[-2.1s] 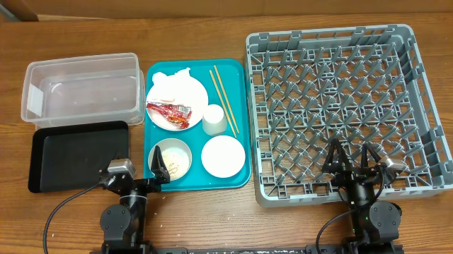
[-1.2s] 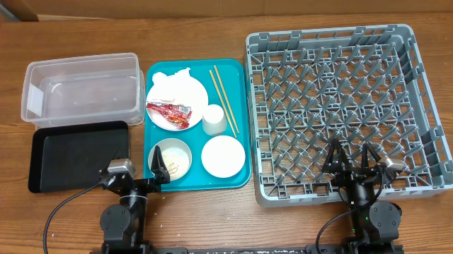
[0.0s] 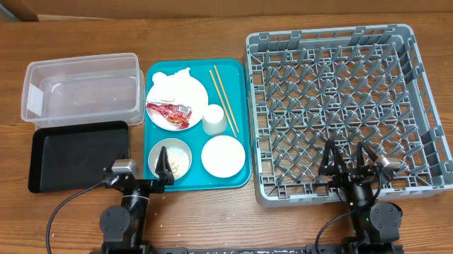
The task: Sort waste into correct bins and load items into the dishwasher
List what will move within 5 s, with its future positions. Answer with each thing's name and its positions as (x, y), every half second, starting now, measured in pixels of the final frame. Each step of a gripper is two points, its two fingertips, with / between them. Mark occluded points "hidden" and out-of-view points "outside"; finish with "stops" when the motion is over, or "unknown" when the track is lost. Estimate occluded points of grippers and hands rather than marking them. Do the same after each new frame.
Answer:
red snack wrapper: (171, 114) (171, 114) (171, 114) (171, 114) (171, 114) (171, 114) (172, 115) (178, 115) (179, 107) (171, 94) (149, 90)
crumpled white napkin: (170, 84) (170, 84) (170, 84) (170, 84) (170, 84) (170, 84) (173, 85) (182, 87) (185, 79) (183, 61) (162, 59)
robot's left gripper: (129, 148)/(165, 148) (131, 141)/(172, 151) (132, 91)/(172, 99) (161, 86)/(193, 86) (171, 102)/(196, 97) (165, 91)/(195, 76) (167, 105)/(194, 87) (176, 108)/(187, 100) (183, 105)/(183, 105) (180, 74)/(180, 74) (141, 67)/(141, 67)
robot's right gripper: (328, 141)/(358, 141) (337, 142)/(379, 135) (335, 121)/(377, 118) (320, 113)/(359, 113) (315, 114)/(353, 114) (315, 117)/(352, 117) (313, 119)/(349, 119) (311, 121)/(347, 122) stops

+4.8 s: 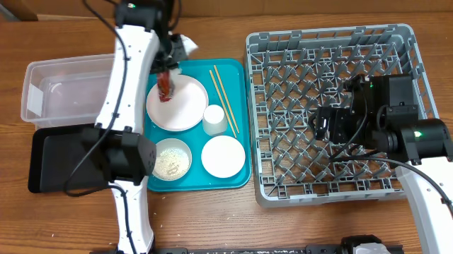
red snack wrapper: (165, 85) (125, 97) (101, 106) (101, 107) hidden (101, 107) stops
crumpled white napkin: (179, 51) (137, 72) (112, 88) (112, 91) hidden (112, 91) stops
grey bowl: (170, 159) (170, 159) (170, 159) (170, 159) (170, 159) (170, 159) (170, 159) (168, 155) (167, 153) (169, 153) (136, 148)
leftover rice: (171, 164) (171, 164) (171, 164) (171, 164) (171, 164) (171, 164) (171, 164) (168, 161) (167, 159) (168, 158) (134, 152)
robot's left gripper: (171, 68)/(171, 68) (108, 76)/(108, 76) (99, 98)/(118, 87) (92, 75)/(113, 66) (122, 77)/(149, 71) (173, 125)/(194, 124) (178, 147)/(194, 144) (184, 149)/(193, 148) (188, 151)/(189, 151) (191, 153)/(191, 153) (153, 138)/(153, 138)
robot's right gripper: (310, 122)/(346, 123) (308, 124)/(343, 125) (308, 125)/(343, 126) (308, 125)/(343, 126) (308, 130)/(343, 131) stops

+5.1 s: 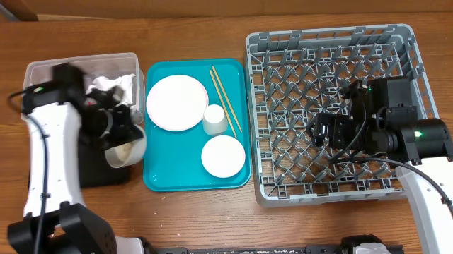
grey bowl: (125, 146) (116, 144) (108, 139) (100, 135) (91, 132) (82, 129) (89, 126) (143, 122) (171, 148) (176, 153) (178, 155)
leftover rice: (123, 150) (110, 157) stops
robot's left gripper: (141, 135)/(141, 135) (119, 132)/(119, 132) (106, 119)/(106, 119) (85, 124)/(85, 124) (63, 136)/(63, 136) (66, 135)/(66, 134) (82, 115)/(82, 115) (163, 112)/(163, 112) (195, 150)/(195, 150) (183, 151)/(197, 151) (149, 109)/(165, 105)
robot's right gripper: (308, 130)/(343, 132) (308, 130)/(343, 132) (308, 132)/(343, 134) (308, 132)/(343, 134) (308, 133)/(343, 134) (307, 132)/(342, 134) (307, 132)/(341, 134) (307, 131)/(341, 132) (307, 130)/(341, 131) (297, 122)/(326, 121) (241, 129)/(268, 124)

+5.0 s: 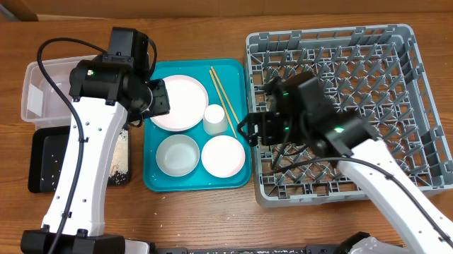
grey bowl: (178, 155) (178, 155) (178, 155) (178, 155) (179, 157) (198, 136) (252, 68) hidden (292, 41) (287, 45) (285, 47)
robot's left gripper: (149, 110)/(165, 106) (122, 110)/(139, 104) (111, 112)/(127, 104) (109, 111)/(126, 103) (105, 111)/(128, 101) (97, 114)/(134, 98) stops
robot's right gripper: (238, 130)/(265, 126) (203, 142)/(227, 136) (194, 143)/(214, 135) (188, 155)/(200, 147) (196, 157)/(197, 157) (217, 129)/(217, 129) (293, 58)/(293, 58) (307, 25)/(307, 25) (305, 32)/(305, 32) (298, 40)/(298, 40) (286, 57)/(295, 45)

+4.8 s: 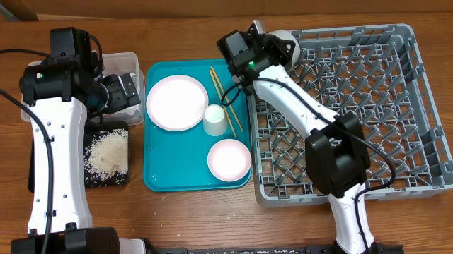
grey bowl: (281, 49) (292, 41) (290, 43) (288, 43) (288, 43) (289, 43) (317, 24) (309, 29) (288, 46) (280, 53) (272, 63)
robot's right gripper: (293, 48)/(294, 46) (267, 67)/(281, 46) (249, 72)/(277, 55) (315, 27)/(338, 40) (301, 51)/(310, 58) (304, 58)/(304, 58) (335, 49)/(336, 49) (304, 46)/(304, 46) (301, 52)/(301, 52) (294, 57)/(294, 57) (268, 69)/(280, 64)

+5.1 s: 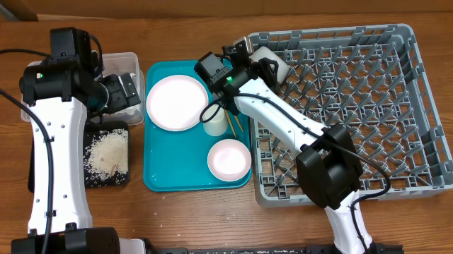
grey bowl: (270, 66) (265, 77) stops
small pale pink bowl: (229, 160) (229, 160) (229, 160) (229, 160) (224, 162) (210, 166) (210, 166) (214, 161) (226, 138) (254, 119) (287, 101)
robot's right gripper: (265, 72)/(278, 66) (239, 84)/(263, 76) (226, 136)/(247, 131) (220, 166)/(230, 164) (204, 171)/(213, 169) (214, 158)/(228, 155) (225, 158)/(240, 155) (234, 162)/(234, 162) (244, 145)/(244, 145) (321, 98)/(321, 98) (316, 88)/(316, 88)

